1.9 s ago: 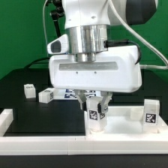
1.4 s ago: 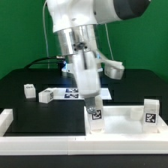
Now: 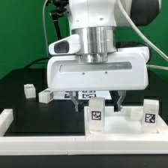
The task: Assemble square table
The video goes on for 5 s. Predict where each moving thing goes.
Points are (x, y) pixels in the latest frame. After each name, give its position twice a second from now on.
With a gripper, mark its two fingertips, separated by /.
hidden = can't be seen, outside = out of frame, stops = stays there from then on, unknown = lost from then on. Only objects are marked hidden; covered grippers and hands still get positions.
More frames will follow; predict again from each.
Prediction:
gripper: (83, 111)/(114, 111) (92, 111)/(104, 112) (98, 110)/(101, 114) (100, 110)/(102, 115) (89, 109)/(110, 114) (79, 112)/(109, 113) (88, 113)/(100, 114) (89, 110)/(94, 114) (95, 111)/(92, 117) (93, 110)/(109, 117) (81, 115)/(111, 115)

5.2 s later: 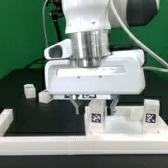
white table leg: (151, 117) (151, 117) (151, 117) (151, 117) (151, 117) (151, 117) (151, 117) (151, 117) (151, 117) (149, 117) (147, 116)
white square tabletop: (123, 123) (123, 123) (123, 123) (123, 123) (123, 123) (123, 123) (123, 123) (123, 123) (123, 123) (122, 120) (120, 120)
gripper: (82, 114)/(110, 115) (89, 114)/(100, 116) (94, 112)/(96, 116) (97, 111)/(95, 118) (93, 112)/(110, 119) (87, 115)/(118, 116) (89, 115)/(107, 117) (89, 115)/(98, 118) (95, 113)/(94, 118) (96, 112)/(91, 117) (95, 110)/(86, 116)

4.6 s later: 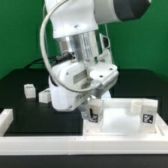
white table leg: (148, 117) (147, 116) (146, 116) (145, 115) (145, 115) (145, 115) (145, 115) (145, 115) (145, 115) (146, 115) (150, 116)
white square tabletop: (121, 120) (120, 121) (119, 122) (118, 122) (118, 122) (118, 122) (118, 122) (118, 122) (118, 122) (119, 122) (122, 123)
gripper: (95, 111)/(89, 117) (95, 110)/(86, 116) (100, 107)/(84, 119) (119, 83)/(107, 95) (119, 84)/(108, 97) (121, 90)/(114, 103) (125, 100)/(117, 106) (120, 101)/(118, 106) (103, 105)/(108, 108) (93, 103)/(96, 107) (107, 106)/(110, 110)

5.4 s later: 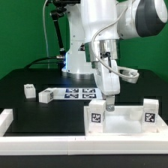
white table leg: (97, 117) (97, 117) (97, 117) (97, 117) (97, 117) (97, 117) (97, 116) (107, 114) (119, 111) (126, 107) (133, 102)
white table leg: (150, 116) (150, 116) (150, 116) (150, 116) (150, 116) (147, 114) (144, 111) (139, 104) (132, 97) (124, 93) (115, 90)
white square tabletop: (122, 123) (122, 123) (122, 123) (122, 123) (121, 123) (117, 121) (112, 120) (108, 118) (103, 117) (104, 116) (104, 115)
gripper: (107, 106)/(111, 110) (107, 103)/(109, 110) (111, 109)/(115, 119) (112, 112)/(114, 116) (113, 113)/(113, 114) (113, 113)/(113, 114) (104, 110)/(105, 110) (89, 111)/(90, 112) (75, 114)/(77, 115) (74, 116)/(76, 116) (75, 119)/(77, 119)

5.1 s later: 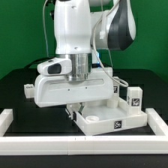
white table leg: (134, 102) (129, 96) (125, 95) (122, 96) (133, 97) (137, 98) stops
white table leg: (113, 89) hidden (83, 93) (80, 95) (91, 97) (94, 98) stops
white square tabletop: (104, 115) (98, 116) (102, 119) (102, 121) (118, 120) (123, 123) (119, 122) stops
gripper: (76, 120)/(78, 119) (83, 126)/(84, 125) (99, 131)/(99, 130) (103, 134)/(103, 133) (119, 132)/(119, 131) (127, 136)/(126, 135) (126, 135)/(124, 130) (126, 135)/(122, 124) (126, 135)/(122, 124) (91, 94)/(92, 88) (85, 93)/(89, 87)

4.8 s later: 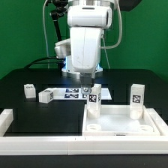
gripper: (86, 93)/(89, 87) (65, 88)/(77, 84) (38, 79)/(61, 77) (23, 81)/(50, 80) (9, 85)/(31, 85) (24, 85)/(42, 85) (31, 86)/(49, 86) (32, 91)/(49, 92) (38, 93)/(54, 94) (42, 93)/(49, 94) (42, 93)/(49, 94)

